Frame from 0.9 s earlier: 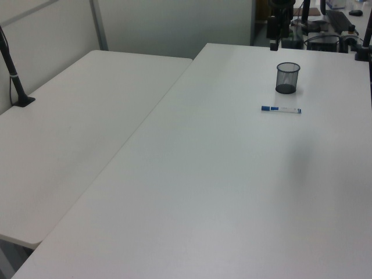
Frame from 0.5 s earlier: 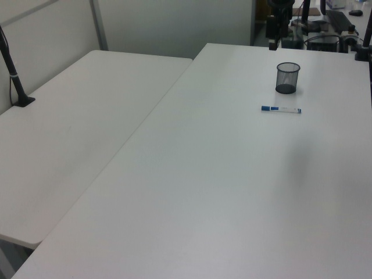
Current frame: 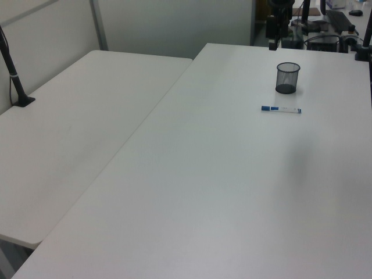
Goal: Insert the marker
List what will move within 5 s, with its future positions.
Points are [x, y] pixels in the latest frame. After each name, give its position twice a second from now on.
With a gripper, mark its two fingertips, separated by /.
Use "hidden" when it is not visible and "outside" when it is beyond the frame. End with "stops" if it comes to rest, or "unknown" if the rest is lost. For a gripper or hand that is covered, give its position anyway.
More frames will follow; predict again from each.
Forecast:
blue and white marker: [281, 109] [281, 109] [281, 109] [281, 109] [281, 109] [281, 109] [281, 110] [277, 98] [271, 69] [275, 56] [282, 56]
gripper: [283, 37]/[273, 49] [279, 42]/[269, 54] [274, 57]/[266, 69] [272, 77]/[266, 88] [271, 95]/[266, 106] [269, 105]/[266, 112] [267, 109]/[266, 111] [262, 96]/[261, 99] [257, 62]/[256, 64] [263, 43]/[261, 45] [270, 47]/[268, 49]

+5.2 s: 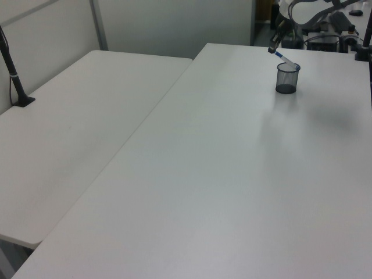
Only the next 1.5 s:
blue and white marker: [285, 59] [288, 75] stops
gripper: [273, 50]/[271, 53] [276, 48]/[270, 56] [264, 51]/[256, 61] [266, 51]/[260, 61]

